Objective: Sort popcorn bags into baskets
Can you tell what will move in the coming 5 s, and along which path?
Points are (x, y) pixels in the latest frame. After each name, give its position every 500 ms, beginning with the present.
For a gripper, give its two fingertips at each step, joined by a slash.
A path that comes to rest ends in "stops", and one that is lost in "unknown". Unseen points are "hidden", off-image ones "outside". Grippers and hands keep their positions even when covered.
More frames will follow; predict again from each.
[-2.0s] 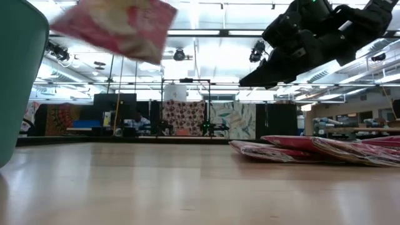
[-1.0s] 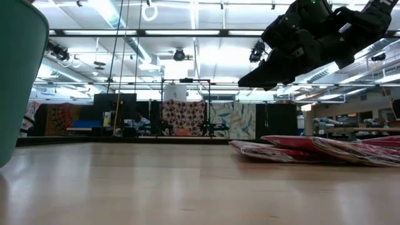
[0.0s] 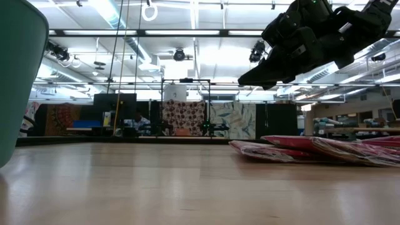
red popcorn bag: (336, 149) (336, 149) (336, 149) (336, 149) (336, 149) (336, 150) (326, 137) (270, 77) (166, 54) (56, 30) hidden
robot's left gripper: outside (115, 50)/(118, 43) (204, 89)/(201, 92) (254, 106)/(248, 115) (288, 122)/(278, 137) (293, 135)/(284, 148) (290, 125)/(290, 126) (235, 72)/(235, 72) (143, 40)/(142, 40) outside outside
robot's right gripper: (241, 78)/(238, 81) (245, 89)/(243, 91) (264, 119)/(263, 119) (272, 100)/(273, 102) (294, 106)/(296, 109) (302, 104)/(303, 108) (302, 103)/(303, 106) (291, 101)/(292, 103) (268, 84)/(269, 85) (262, 77)/(263, 80) (261, 76)/(262, 78)

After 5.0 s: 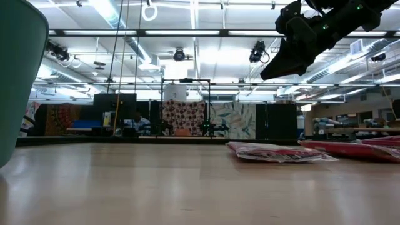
red popcorn bag: (354, 150) (354, 150) (354, 150) (354, 150) (354, 150) (354, 150) (354, 151) (354, 152) (345, 142) (305, 115) (249, 73)
robot's left gripper: outside outside (28, 11)/outside (146, 54)/(140, 53) (180, 76)/(176, 78) (192, 84)/(190, 87) (189, 69)/(187, 70) (183, 57)/(181, 58) (179, 59)/(175, 59) (174, 55)/(166, 52) (195, 41)/(187, 38)
robot's right gripper: (261, 76)/(262, 78) (261, 75)/(262, 78) (262, 79)/(263, 81) (264, 94)/(265, 96) (311, 131)/(312, 132) (361, 124)/(361, 123) (334, 133)/(335, 130) (338, 160)/(339, 150) (347, 153)/(347, 152) (294, 105)/(294, 105) (246, 56)/(246, 56)

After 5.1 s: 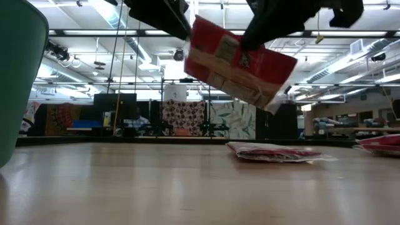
red popcorn bag: (239, 64) (224, 46) (201, 44) hidden hidden hidden hidden hidden hidden hidden hidden
robot's left gripper: (197, 40)/(189, 37) (199, 39)/(191, 36) (188, 40)/(187, 39) (124, 18)/(122, 15) outside outside outside outside outside outside outside
robot's right gripper: (241, 48)/(241, 48) (225, 18)/(224, 18) (224, 13)/(222, 14) (244, 34)/(242, 35) (232, 65)/(232, 64) (226, 79)/(227, 78) (221, 72)/(221, 72) (220, 71)/(220, 71) (220, 71)/(220, 71) (221, 71)/(220, 72) (222, 74)/(222, 75)

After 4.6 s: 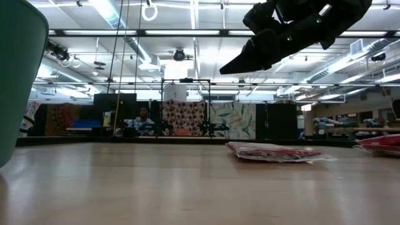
green plastic basket: (16, 81) (16, 81) (16, 81) (16, 81) (17, 82) (35, 88) (53, 94) stops
robot's left gripper: outside outside outside outside outside (91, 74)/(88, 56) (56, 65)/(44, 52) (170, 66)/(166, 66) (203, 60)/(201, 60) (214, 70)/(213, 71) (206, 87)/(205, 88)
robot's right gripper: (221, 71)/(220, 72) (223, 75)/(223, 76) (227, 77)/(225, 78) (229, 76)/(227, 78) (229, 76)/(228, 77) (232, 81)/(231, 82) (237, 87)/(236, 89) (288, 125)/(285, 125) (354, 123)/(352, 121) (394, 117)/(393, 117) (399, 118)/(397, 118)

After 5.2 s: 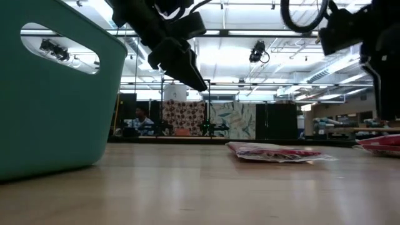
red popcorn bag: (388, 141) (388, 141) (388, 141) (386, 140) (373, 136) (308, 122) (262, 114) (247, 117) (240, 117) (223, 103) (174, 72)
red popcorn bag: (391, 148) (391, 148) (392, 148) (391, 147) (384, 142) (336, 124) (288, 117) (272, 134) (266, 141) stops
red popcorn bag: (279, 153) (279, 153) (279, 153) (279, 153) (279, 153) (277, 153) (258, 153) (259, 152) (259, 152) (263, 152) (266, 152)
robot's left gripper: (206, 88)/(205, 89) (206, 88)/(204, 90) (205, 89)/(203, 90) (204, 90)/(202, 91) (206, 89)/(203, 90) (208, 84)/(203, 84) (222, 89)/(215, 88) (232, 104)/(232, 107) (229, 120)/(231, 126) (223, 112)/(224, 113) (179, 71)/(178, 70)
robot's right gripper: (391, 121)/(387, 118) outside/(399, 116) outside outside outside (331, 107)/(331, 107) (291, 92)/(291, 92) (266, 98)/(266, 98) (260, 99)/(260, 99) (263, 94)/(261, 92) (276, 62)/(275, 60)

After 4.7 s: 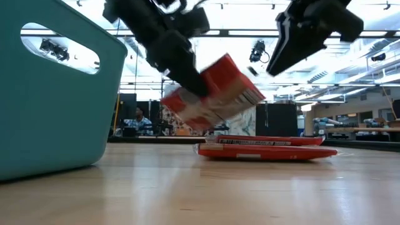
red popcorn bag: (213, 94) (149, 58) (84, 22) (40, 30) (26, 43) (11, 36) hidden hidden hidden hidden hidden
robot's left gripper: (210, 96)/(210, 96) (152, 47)/(151, 45) outside outside outside outside outside (23, 54)/outside (126, 66)/(117, 67) (181, 83)/(178, 84) (227, 115)/(227, 122)
robot's right gripper: (271, 76)/(269, 74) (276, 70)/(276, 68) (266, 82)/(266, 79) (237, 74)/(236, 72) (233, 75)/(232, 74) (233, 75)/(232, 74) (232, 74)/(232, 73) (242, 97)/(240, 96) (265, 98)/(261, 96) (288, 108)/(286, 107) (313, 110)/(312, 109)

